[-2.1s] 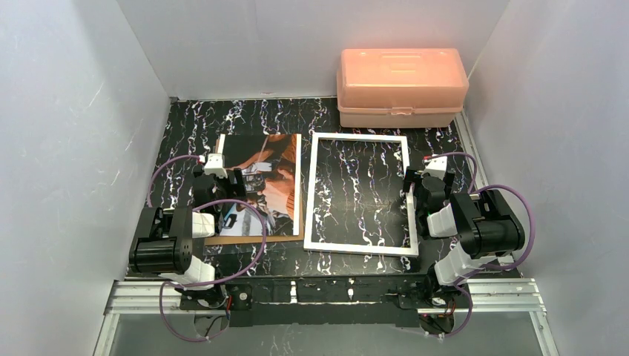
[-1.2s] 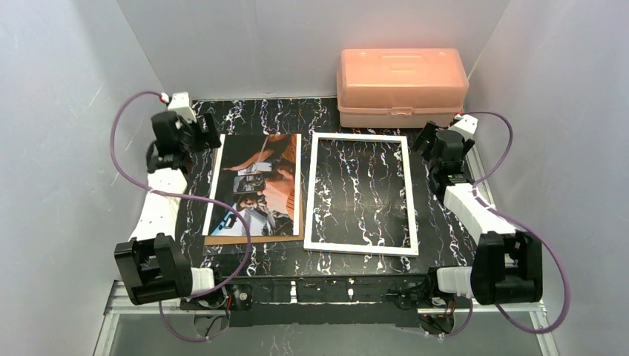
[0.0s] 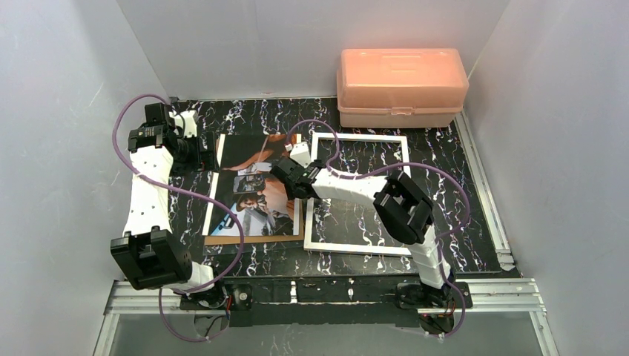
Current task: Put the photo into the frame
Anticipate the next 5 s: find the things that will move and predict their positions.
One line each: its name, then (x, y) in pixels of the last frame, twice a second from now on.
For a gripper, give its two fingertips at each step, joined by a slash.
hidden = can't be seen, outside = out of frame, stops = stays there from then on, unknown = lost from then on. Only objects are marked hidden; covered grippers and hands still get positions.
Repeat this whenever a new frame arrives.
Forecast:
white and wood picture frame: (361, 192) (361, 192) (355, 186) (340, 175) (301, 156) (267, 137) (262, 138) (279, 148) (300, 167) (325, 187) (348, 194)
robot's left gripper: (189, 173)/(219, 169) (191, 174)/(221, 170) (195, 176)/(224, 172) (206, 176)/(233, 171) (229, 177)/(249, 169) (257, 173)/(274, 165) (266, 171)/(270, 169) (256, 169)/(262, 168) (251, 176)/(256, 176) (250, 189)/(265, 189) (243, 187)/(258, 188)
robot's right gripper: (299, 191)/(321, 185) (307, 190)/(317, 188) (310, 192)/(315, 191) (293, 165)/(298, 166) (267, 135)/(272, 138) (254, 102)/(255, 106) (256, 106)/(256, 110) (293, 114)/(296, 122) (332, 145)/(338, 149) (357, 165)/(363, 167) (372, 164)/(378, 166)

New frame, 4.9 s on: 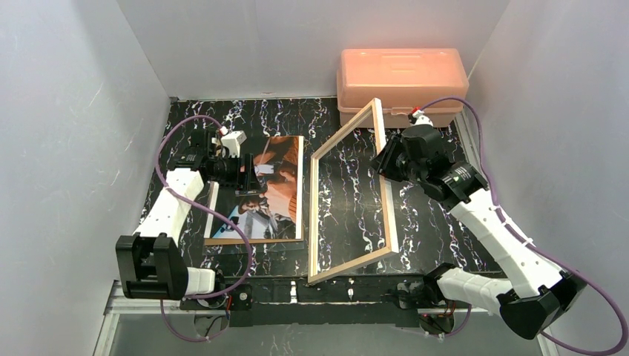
white and wood picture frame: (348, 194) (351, 196) (352, 196) (354, 191) (353, 192) (353, 192) (353, 192) (356, 193) (362, 194) stops
robot's left gripper: (245, 187)/(260, 187) (236, 188)/(253, 190) (235, 188)/(252, 191) (229, 182)/(249, 185) (224, 184)/(244, 185) (215, 181)/(235, 179) (187, 186)/(211, 179) (183, 188)/(209, 182) (181, 192)/(208, 187) (178, 191)/(204, 186) (185, 196)/(207, 190)
robot's right gripper: (370, 164)/(377, 166) (383, 168)/(391, 169) (401, 187)/(408, 187) (402, 182)/(409, 181) (400, 187)/(419, 182) (339, 174)/(363, 170) (298, 190)/(320, 186) (304, 196)/(321, 193) (308, 196)/(329, 190) (264, 183)/(289, 176) (280, 190)/(304, 189)

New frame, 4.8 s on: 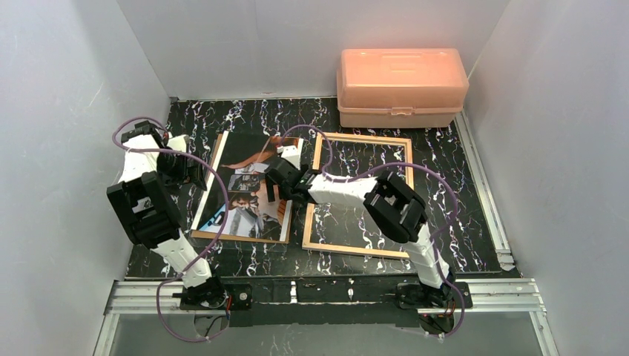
robot's left gripper: (182, 194)/(206, 189) (188, 199)/(209, 193) (203, 202)/(211, 199) (211, 201)/(214, 200) (188, 189)/(198, 188) (190, 197)/(197, 196) (202, 200)/(205, 199) (204, 201)/(207, 200) (203, 201)/(206, 201) (205, 206)/(208, 206) (204, 206)/(207, 206)
robot's right gripper: (275, 193)/(299, 189) (280, 190)/(304, 190) (272, 194)/(295, 197) (271, 196)/(293, 200) (277, 200)/(299, 204) (277, 200)/(299, 205) (274, 200)/(295, 205) (274, 201)/(295, 206) (276, 224)/(300, 228) (271, 243)/(296, 247) (269, 241)/(293, 249)

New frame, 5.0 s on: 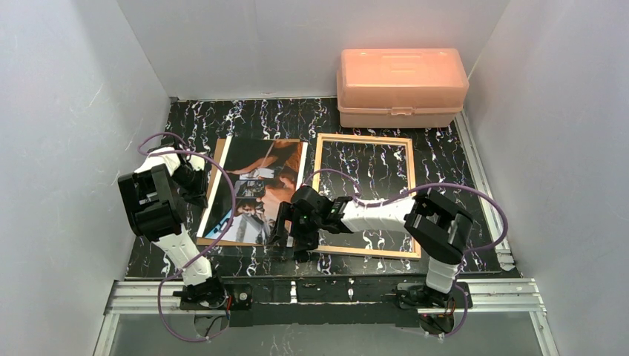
printed photo: (255, 191) (254, 191) (254, 190) (252, 188) (250, 184) (244, 178) (238, 173) (238, 176) stops
clear plastic sheet: (252, 199) (251, 199) (252, 198) (252, 196) (252, 193) (251, 190) (252, 188) (283, 186) (313, 184) (312, 170) (303, 160)
robot's left gripper: (204, 206)/(207, 206) (202, 206)/(205, 206) (203, 208)/(205, 208) (202, 209)/(204, 209) (205, 212)/(208, 212) (206, 209)/(208, 209) (206, 209)/(209, 209) (210, 210)/(213, 210) (215, 202)/(227, 200) (250, 166)/(266, 191) (264, 188)/(275, 221)
robot's right gripper: (269, 241)/(292, 249) (261, 230)/(280, 238) (270, 232)/(287, 239) (267, 226)/(282, 231) (279, 223)/(284, 225) (282, 224)/(285, 225) (292, 219)/(292, 219) (325, 204)/(325, 204) (362, 204)/(362, 204) (342, 164)/(342, 164) (328, 151)/(328, 151)

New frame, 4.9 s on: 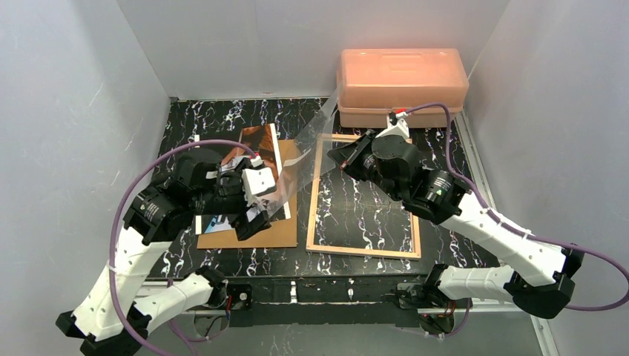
clear plastic sheet: (303, 161) (301, 152) (304, 152) (314, 160) (320, 165) (320, 172) (327, 180) (339, 188) (347, 187) (356, 188) (356, 187)
robot's left gripper: (262, 189)/(273, 223) (269, 177)/(283, 206) (276, 177)/(276, 179) (276, 185)/(277, 186) (277, 191)/(277, 192) (274, 198)/(274, 200) (275, 203)/(276, 204) (278, 206)/(280, 232) (280, 204)/(286, 236) (281, 196)/(292, 223) (280, 194)/(295, 212)
robot's right gripper: (330, 152)/(330, 152) (319, 142)/(319, 142) (314, 144)/(314, 144) (354, 161)/(363, 180) (354, 163)/(365, 186) (341, 158)/(350, 182) (342, 172)/(350, 191) (349, 172)/(349, 172) (367, 163)/(367, 163) (385, 170)/(385, 170) (385, 168)/(385, 168)

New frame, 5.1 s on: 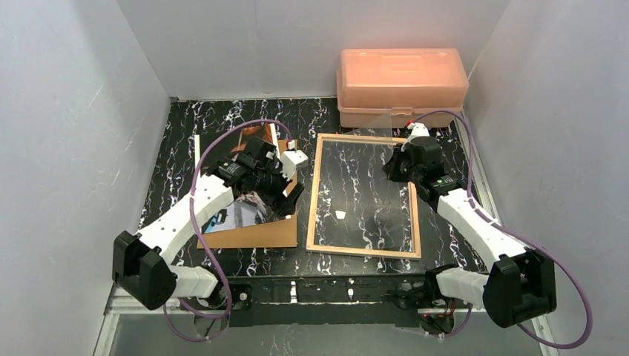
robot's left gripper: (280, 194)/(295, 211) (284, 195)/(299, 209) (286, 196)/(301, 208) (288, 195)/(303, 206) (290, 197)/(303, 207) (297, 207)/(302, 210) (300, 205)/(303, 206) (297, 203)/(300, 204) stops

